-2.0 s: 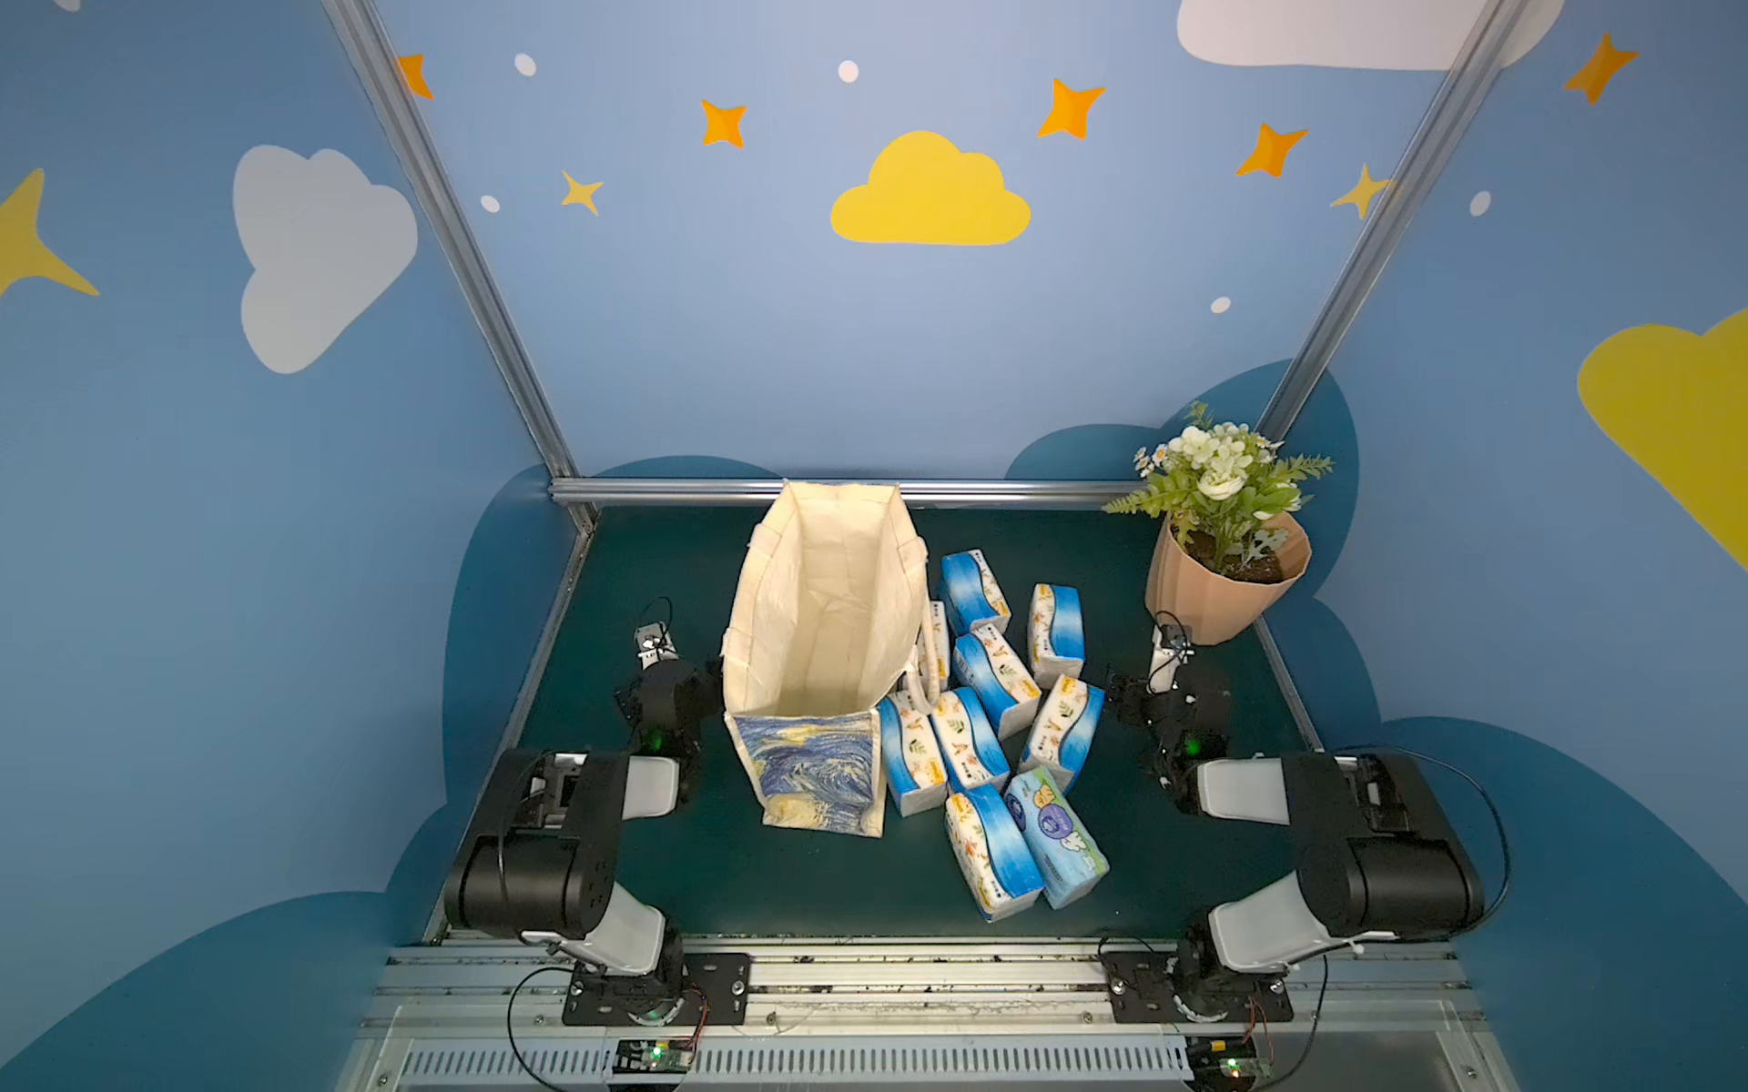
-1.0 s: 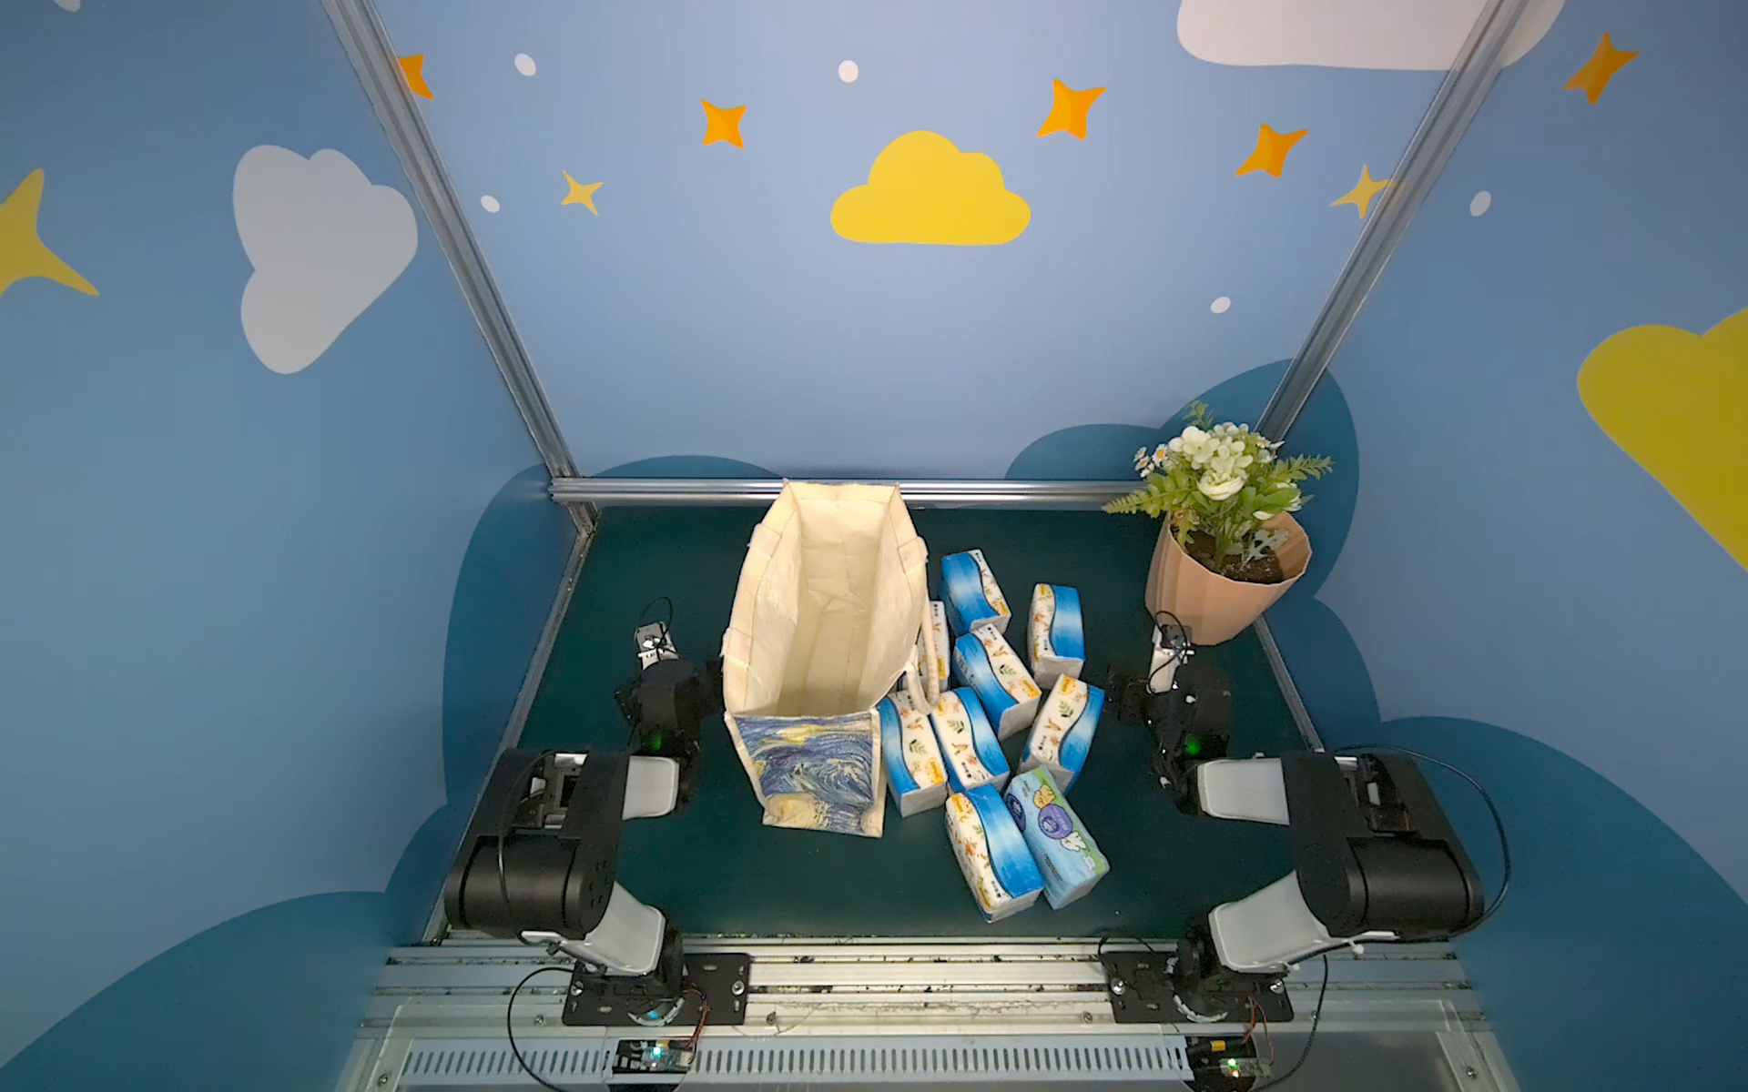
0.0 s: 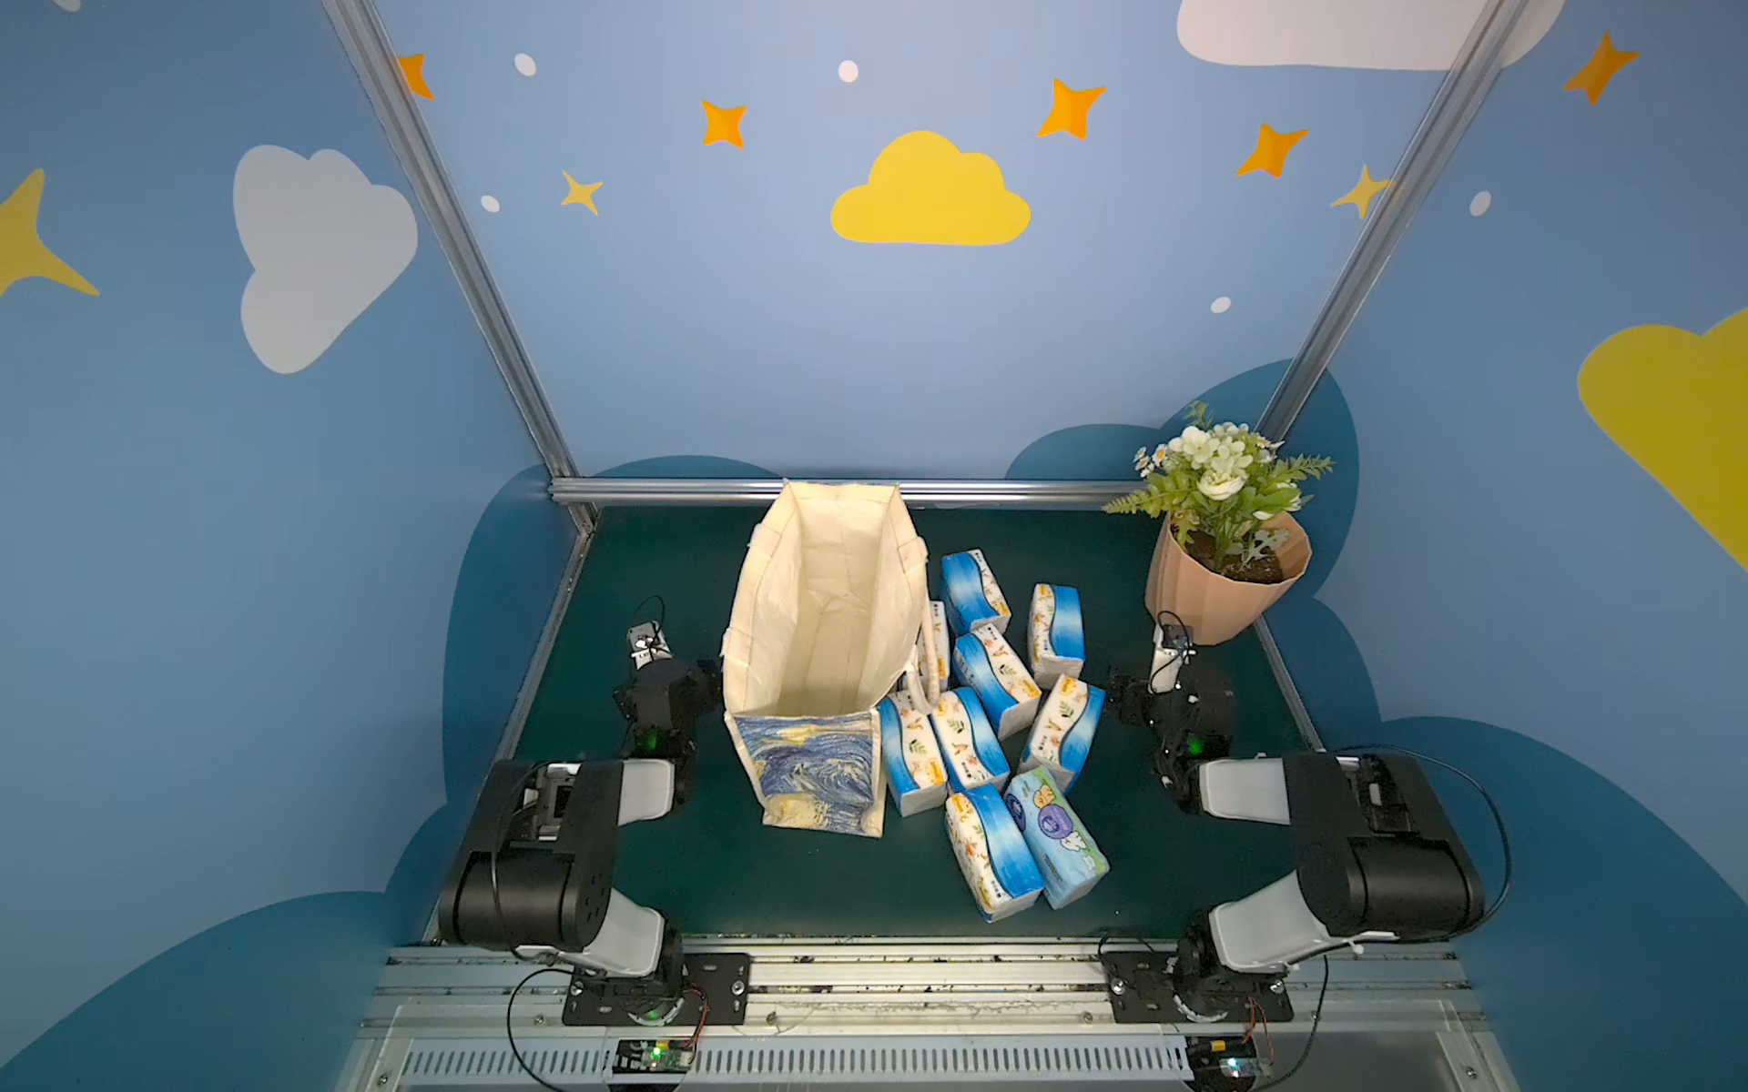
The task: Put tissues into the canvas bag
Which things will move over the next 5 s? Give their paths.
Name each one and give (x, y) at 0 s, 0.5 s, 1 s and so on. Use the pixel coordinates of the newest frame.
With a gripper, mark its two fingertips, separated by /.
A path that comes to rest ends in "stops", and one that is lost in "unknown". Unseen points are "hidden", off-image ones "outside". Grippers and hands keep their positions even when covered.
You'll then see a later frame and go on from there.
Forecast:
blue and white tissue pack: (1054, 631) (1054, 631) (1054, 631) (1054, 631) (1054, 631) (1054, 631) (1054, 631) (1055, 631) (1061, 617) (1075, 568) (946, 489)
left gripper: (713, 661)/(716, 685) (659, 571)/(675, 606) (678, 534)/(690, 570) (704, 516)/(713, 550) (743, 554)/(756, 582) (746, 559)/(759, 587) (748, 557)/(762, 584) (753, 558)/(766, 582) (761, 563)/(771, 580) (757, 575)/(762, 584) (754, 576)/(760, 584)
right gripper: (1112, 682)/(1125, 713) (1117, 680)/(1130, 713) (1110, 637)/(1115, 677) (1094, 603)/(1097, 646) (1049, 614)/(1077, 642) (1038, 619)/(1079, 639) (1033, 627)/(1084, 636) (1034, 625)/(1085, 631) (1045, 614)/(1086, 615) (1069, 571)/(1102, 568) (956, 507)/(991, 496)

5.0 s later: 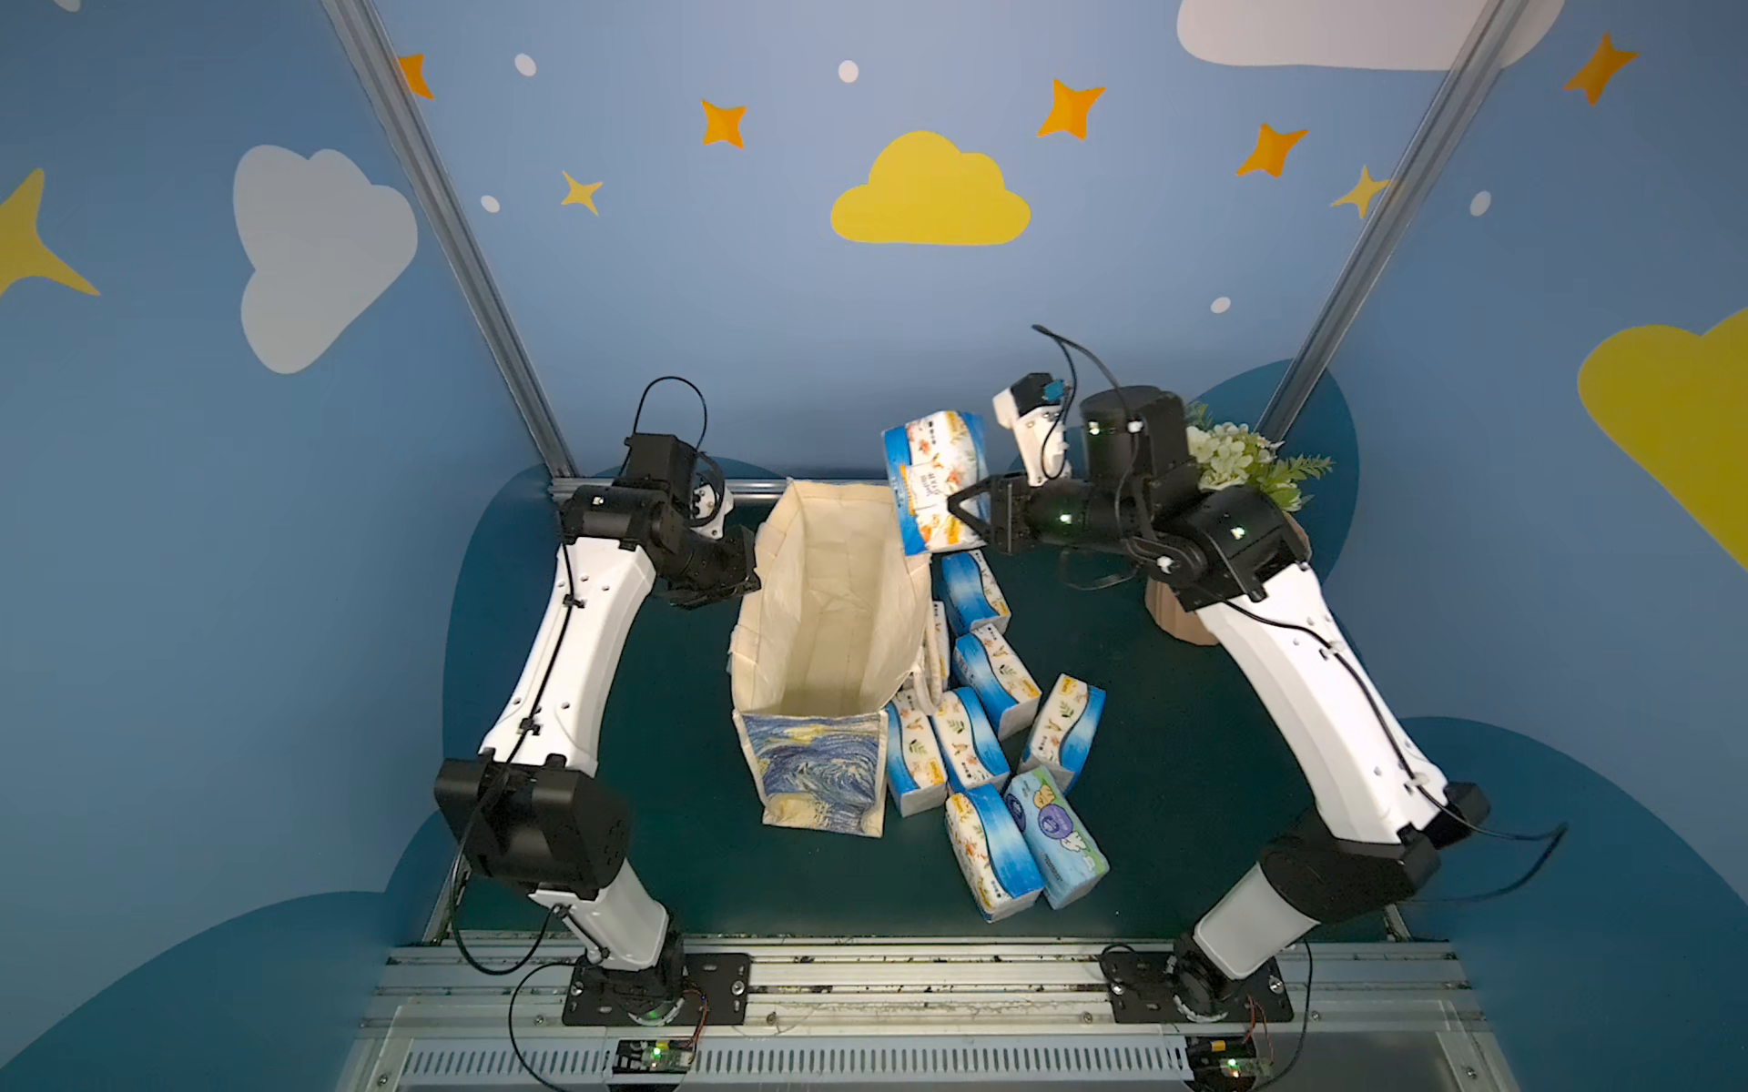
blue and white tissue pack: (937, 483) (836, 549) (835, 617) (830, 682) stops
blue and white tissue pack: (1062, 732) (1062, 732) (1062, 732) (1062, 732) (1062, 732) (1062, 732) (1062, 732) (1068, 713) (1090, 633) (954, 490) (856, 588)
right gripper: (948, 502)/(983, 491) (844, 565)/(871, 543) (927, 563)/(956, 539) (1016, 565)/(1044, 545) (1052, 723)/(1098, 729) (1030, 732)/(1090, 745) (1030, 730)/(1086, 748) (1045, 714)/(1091, 727) (1073, 647)/(1117, 647) (936, 518)/(978, 515) (840, 604)/(879, 582)

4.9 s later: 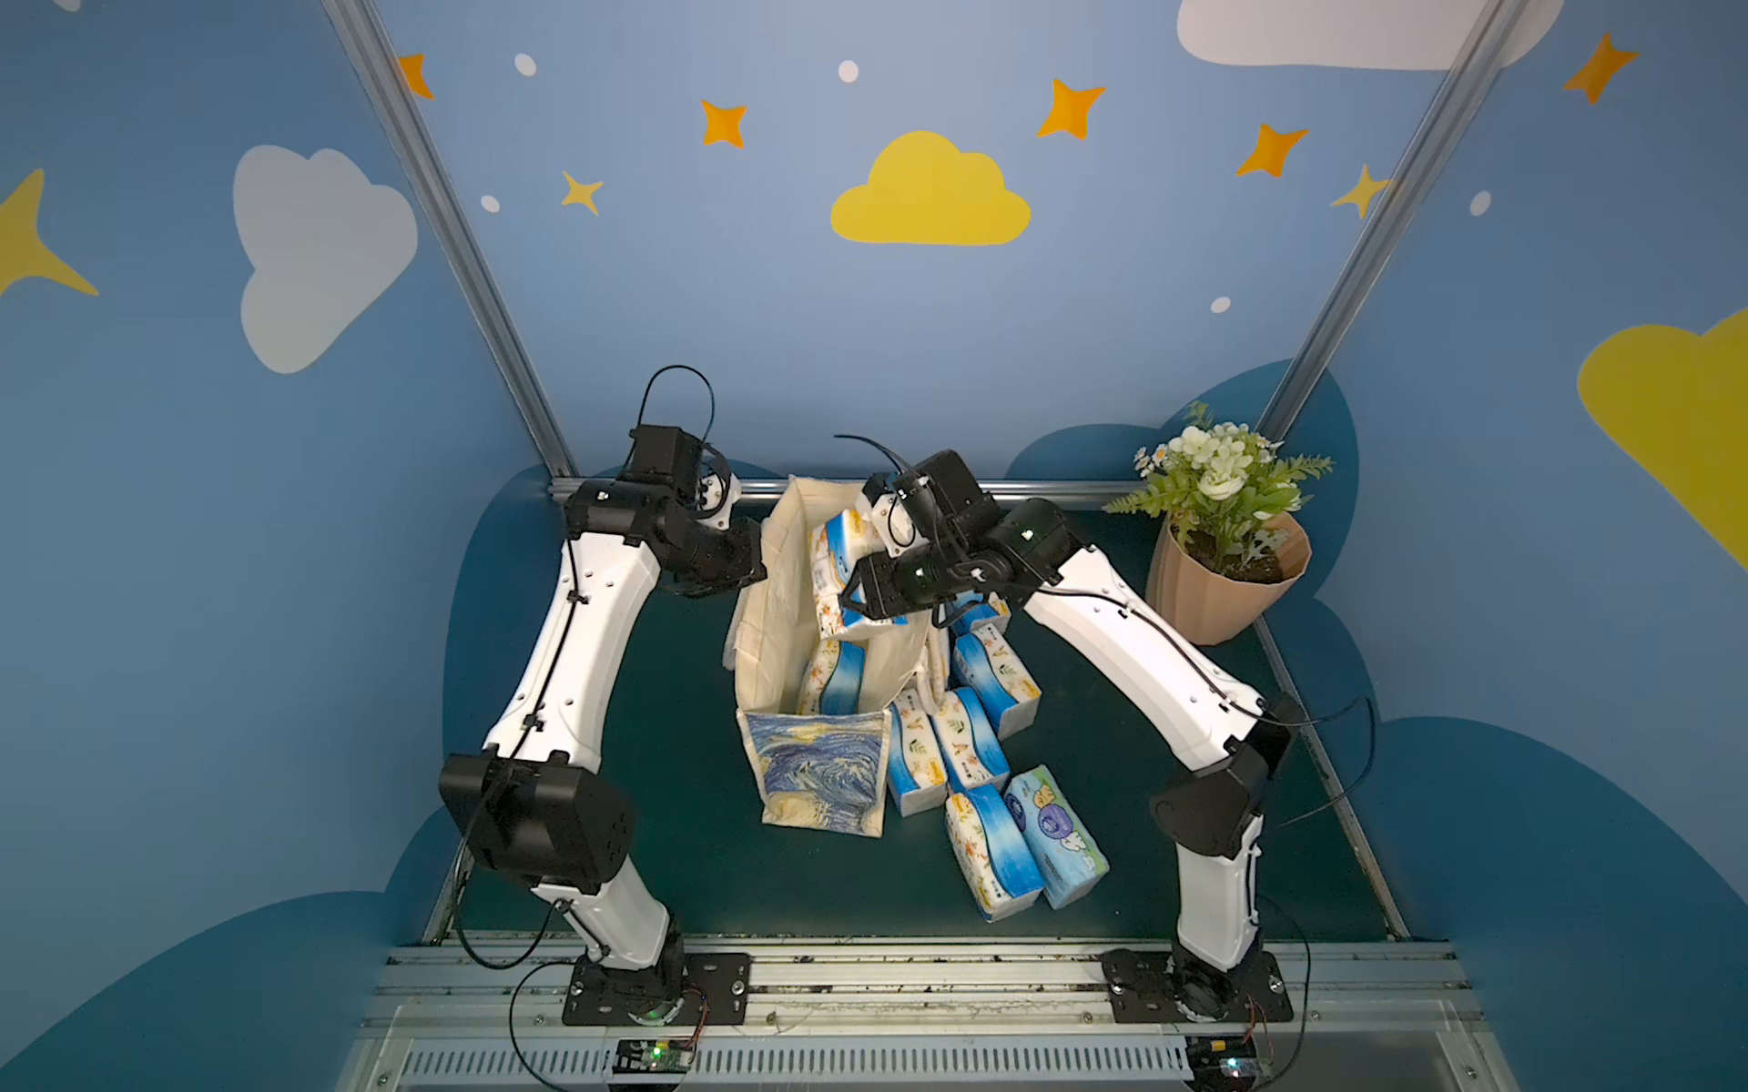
blue and white tissue pack: (858, 573) (851, 628) (844, 678) (841, 702) stops
light blue tissue pack: (1054, 835) (1054, 835) (1054, 835) (1054, 835) (1054, 835) (1054, 835) (1054, 744) (967, 584) (871, 562) (843, 609) (839, 609)
right gripper: (841, 595)/(879, 573) (837, 627)/(879, 605) (937, 676)/(974, 658) (1017, 757)/(1055, 740) (1035, 830)/(1087, 813) (1028, 829)/(1084, 817) (1038, 744)/(1083, 731) (956, 593)/(997, 579) (857, 543)/(898, 530) (854, 571)/(893, 555) (966, 687)/(1004, 675)

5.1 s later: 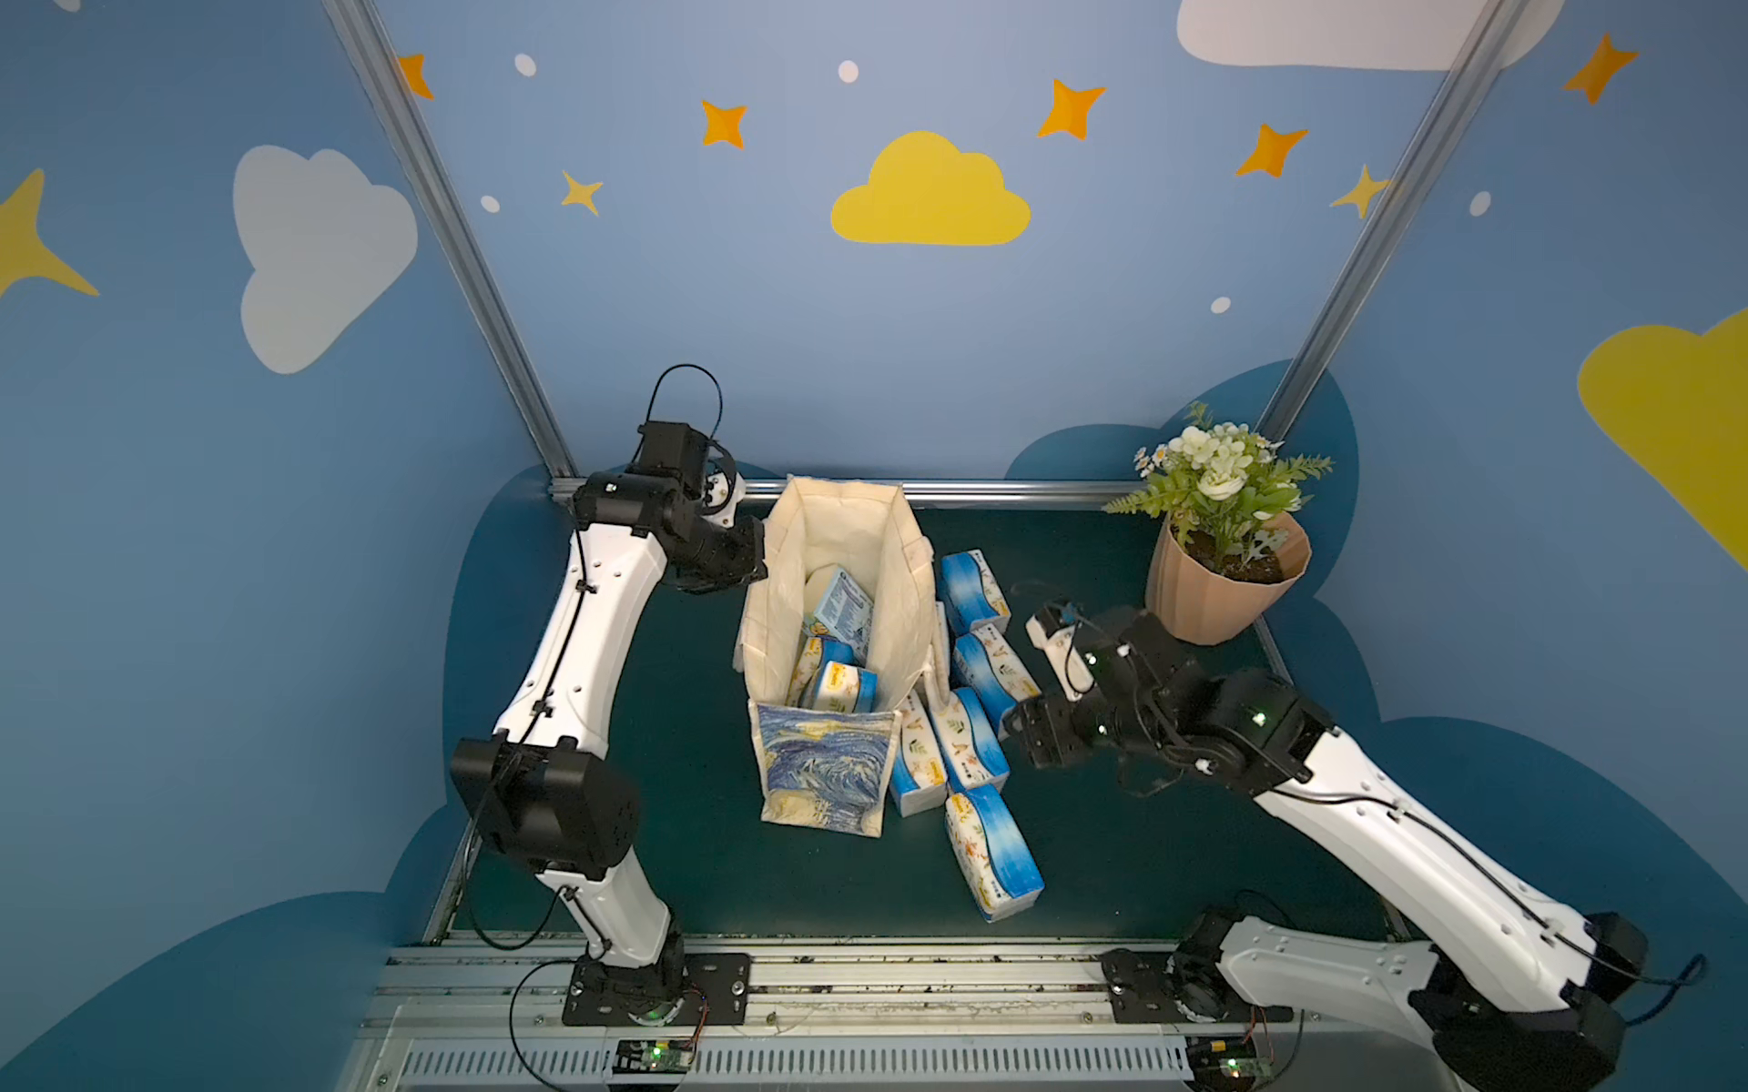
blue and white tissue pack: (991, 849) (991, 849) (991, 849) (999, 846) (1031, 787) (1026, 597) (926, 603) (844, 612) stops
right gripper: (1002, 729)/(1041, 718) (972, 846)/(1030, 830) (966, 849)/(1024, 831) (970, 848)/(1025, 829) (1007, 790)/(1055, 774) (1007, 613)/(1051, 599) (909, 592)/(951, 577) (838, 578)/(879, 561) (950, 604)/(987, 587) (978, 732)/(1021, 710) (948, 748)/(1000, 723)

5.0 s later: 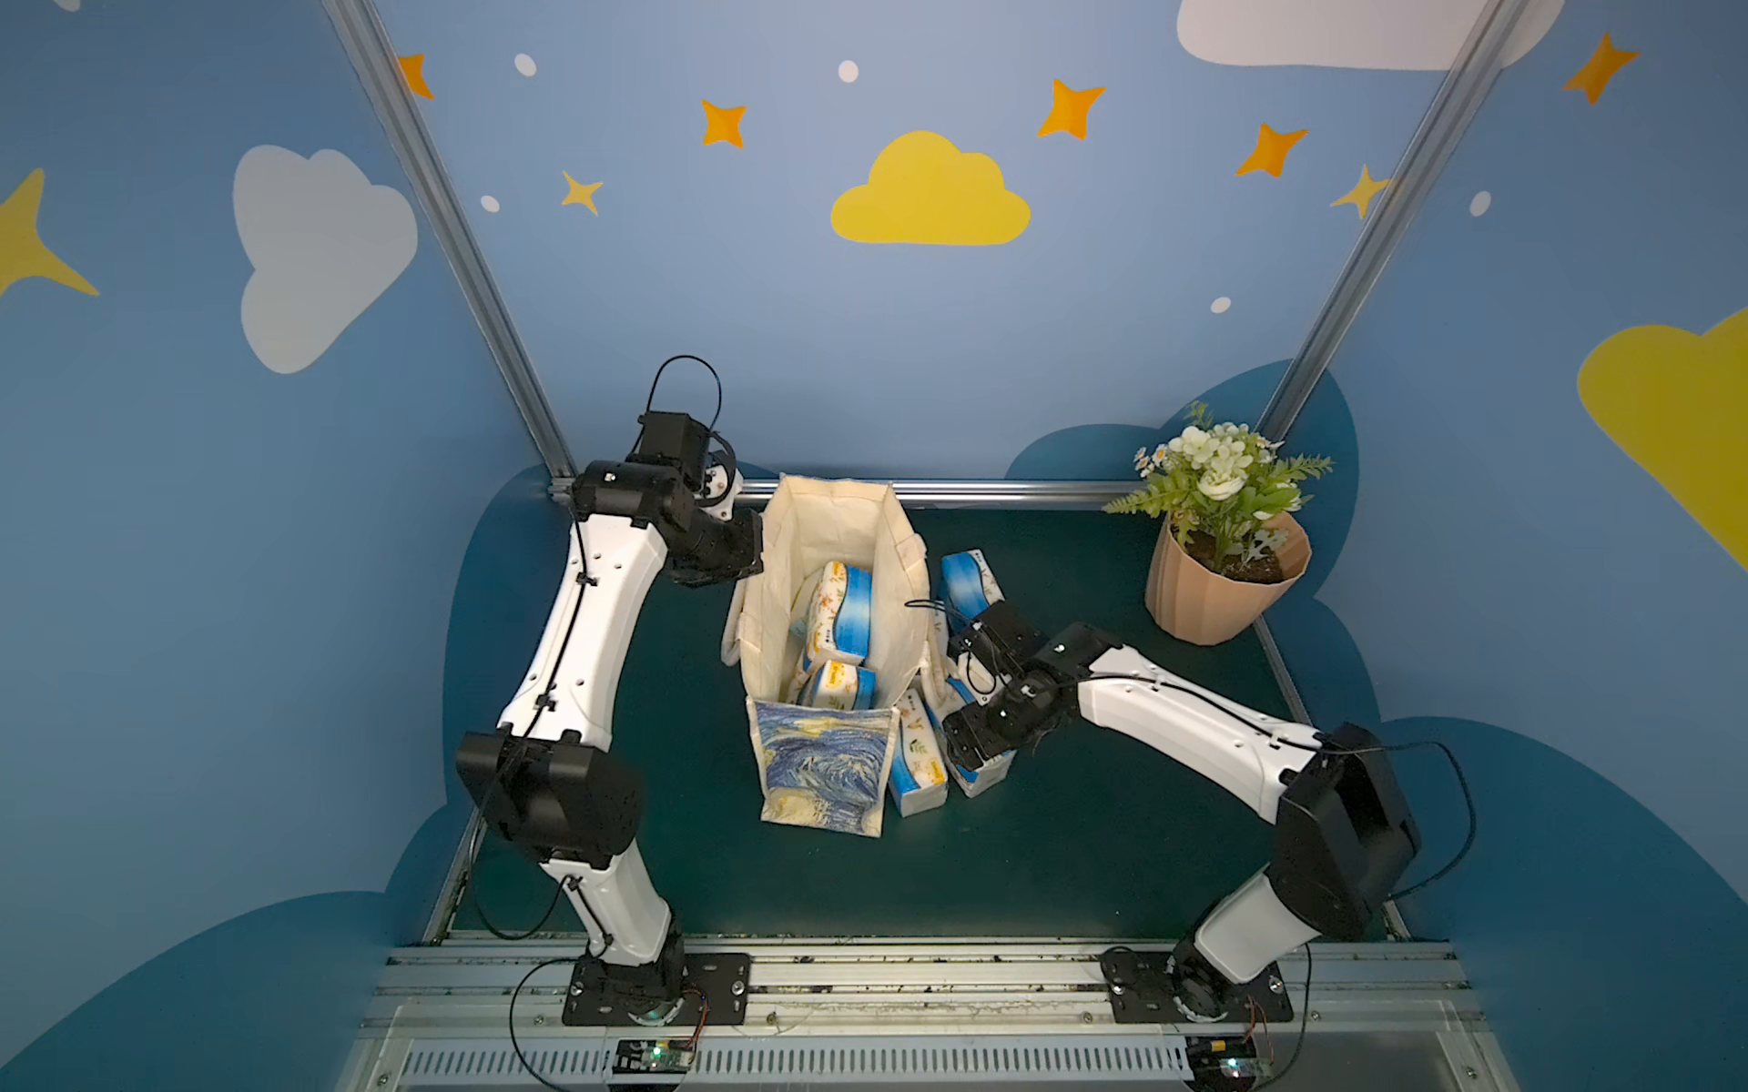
blue and white tissue pack: (970, 737) (970, 737) (972, 737) (1008, 718) (1103, 607) (1142, 532) (894, 551) (837, 622) (833, 643) stops
right gripper: (948, 748)/(1000, 723) (942, 743)/(1000, 721) (950, 737)/(997, 721) (994, 723)/(1035, 702) (1083, 642)/(1124, 622) (1123, 576)/(1166, 560) (888, 578)/(927, 555) (839, 640)/(873, 611) (823, 656)/(863, 626) (858, 635)/(900, 607) (979, 595)/(1016, 576)

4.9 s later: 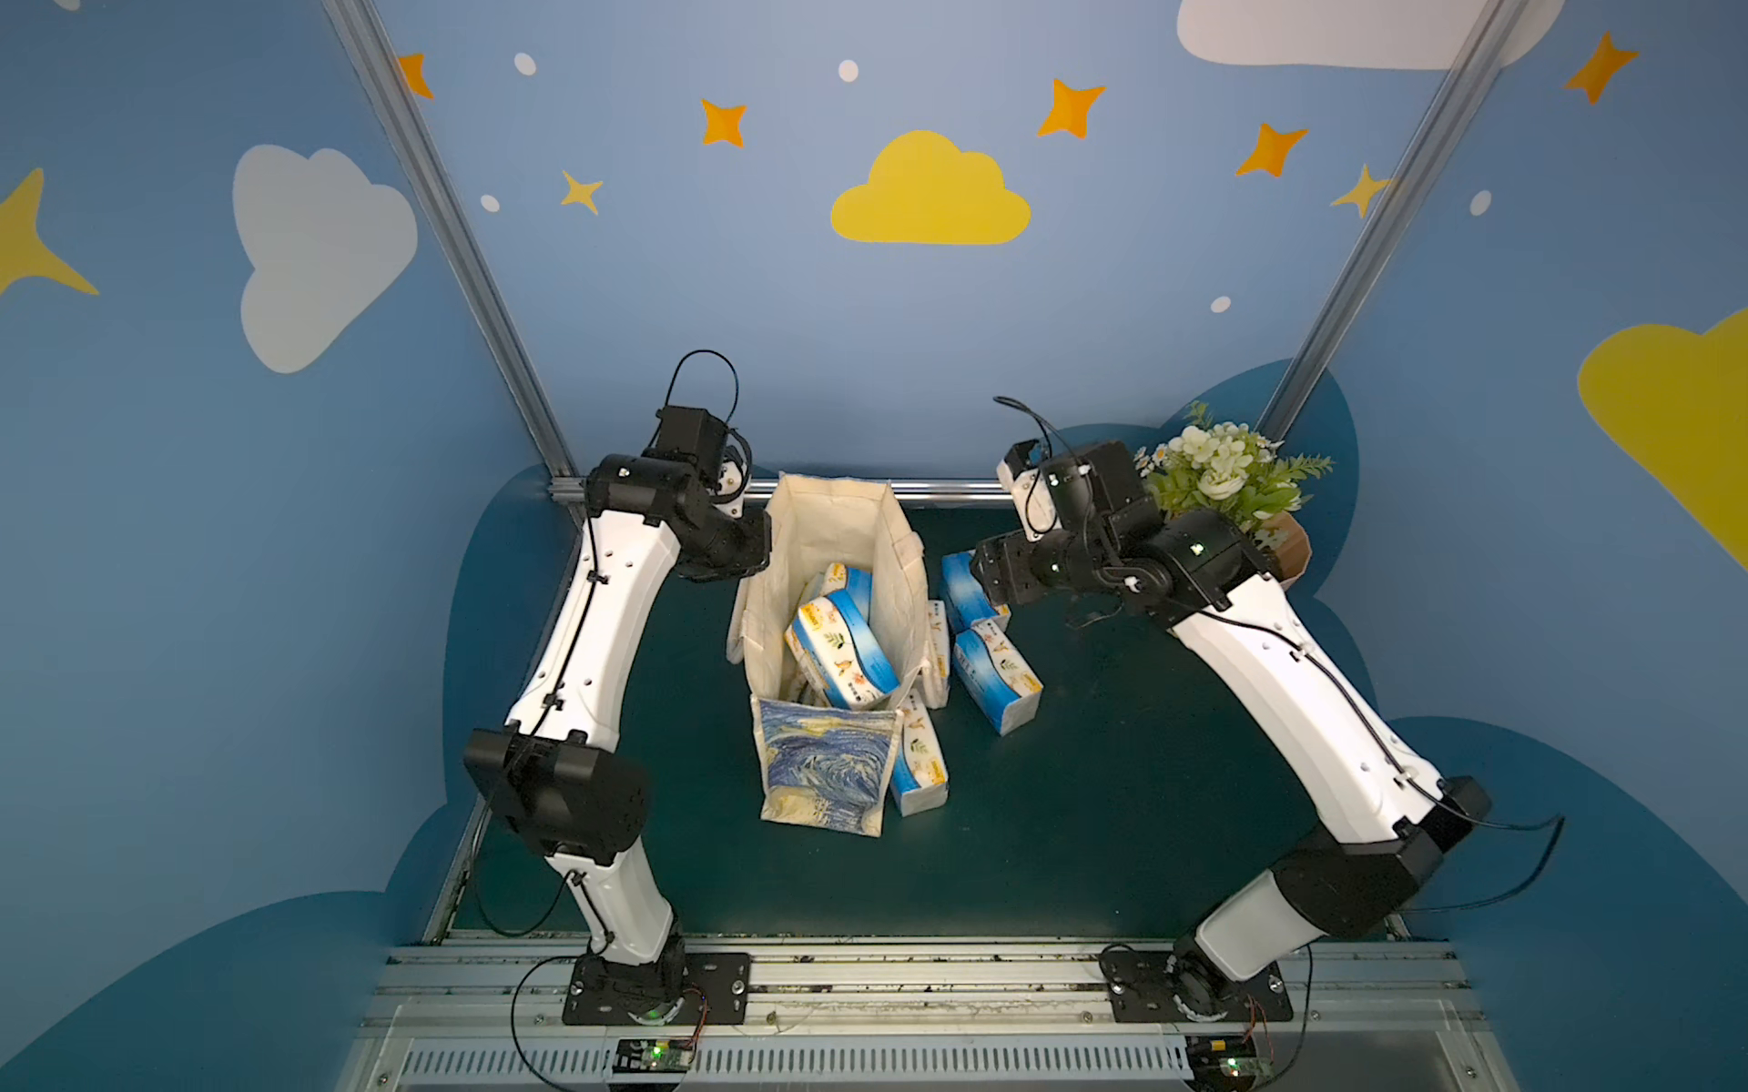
blue and white tissue pack: (997, 677) (997, 677) (997, 677) (997, 677) (1022, 662) (1049, 529) (927, 474) (837, 507) (826, 535) (826, 551) (827, 554)
right gripper: (978, 576)/(1013, 557) (986, 671)/(1029, 651) (973, 677)/(1025, 658) (977, 677)/(1022, 660) (1005, 660)/(1044, 645) (1035, 545)/(1073, 531) (919, 499)/(956, 481) (834, 528)/(868, 506) (821, 552)/(860, 530) (854, 553)/(891, 535) (975, 650)/(1011, 634)

